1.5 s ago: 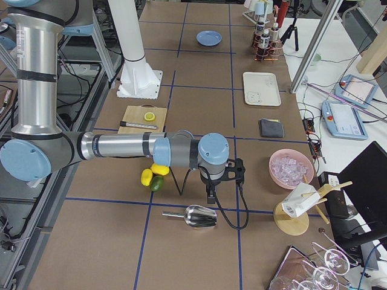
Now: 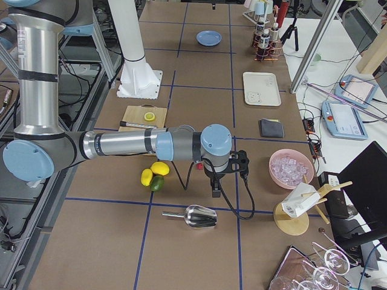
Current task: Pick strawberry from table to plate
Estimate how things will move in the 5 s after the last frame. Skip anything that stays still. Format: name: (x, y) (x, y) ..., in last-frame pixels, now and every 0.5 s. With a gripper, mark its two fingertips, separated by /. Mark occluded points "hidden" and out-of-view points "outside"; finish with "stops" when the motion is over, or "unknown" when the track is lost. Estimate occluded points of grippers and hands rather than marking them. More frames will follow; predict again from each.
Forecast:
blue plate: (209, 38) (209, 38) (209, 38) (209, 38) (209, 38) (208, 39) (208, 39) (213, 43) (222, 49) (220, 62) (207, 81)
robot's left gripper: (213, 6)/(212, 11) (205, 20)/(205, 23) (205, 27)/(205, 31) (208, 31)/(208, 35) (208, 33)/(208, 35) (207, 34)/(207, 36) (206, 34)/(206, 35) (211, 31)/(211, 31) (226, 35)/(226, 36) (214, 57)/(215, 57) (201, 74)/(201, 74)
robot's right gripper: (214, 170)/(216, 192) (215, 169)/(217, 190) (215, 169)/(217, 190) (215, 168)/(217, 190) (216, 168)/(217, 190) (216, 168)/(217, 190) (217, 167)/(219, 189) (222, 163)/(225, 184) (222, 161)/(226, 182) (223, 160)/(226, 181) (224, 158)/(226, 179)

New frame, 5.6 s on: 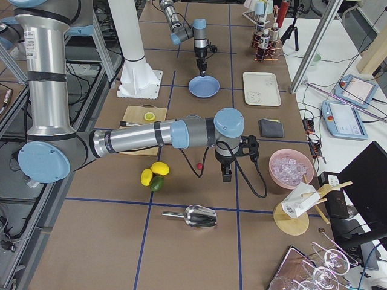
robot's left gripper: (202, 75)/(203, 76) (212, 58)/(215, 61) (222, 39)/(225, 43) (228, 26)/(230, 31) (228, 26)/(229, 31) (228, 26)/(229, 31) (228, 26)/(229, 31) (228, 26)/(229, 31) (228, 22)/(227, 29) (233, 12)/(230, 19) (233, 6)/(230, 13)
robot's right gripper: (223, 157)/(225, 178) (223, 149)/(225, 168) (217, 148)/(216, 164) (207, 155)/(207, 171) (203, 156)/(202, 171) (201, 158)/(201, 173) (202, 163)/(201, 169) (204, 149)/(204, 155) (216, 117)/(216, 122) (214, 89)/(214, 93) (209, 82)/(209, 86)

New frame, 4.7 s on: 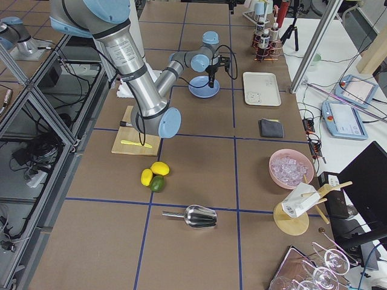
robot's left gripper: (233, 9)/(230, 16) (233, 6)/(230, 13) (233, 5)/(230, 13) (234, 5)/(231, 12) (234, 4)/(231, 12) (233, 3)/(231, 10) outside/(227, 3) outside/(222, 2) stops
robot's right gripper: (212, 85)/(212, 89) (208, 82)/(207, 85) (207, 85)/(207, 88) (207, 85)/(207, 89) (209, 78)/(208, 86) (215, 79)/(215, 88) (222, 101)/(226, 113) (217, 136)/(223, 152) (212, 167)/(217, 188) (218, 178)/(223, 199) (219, 179)/(222, 201)

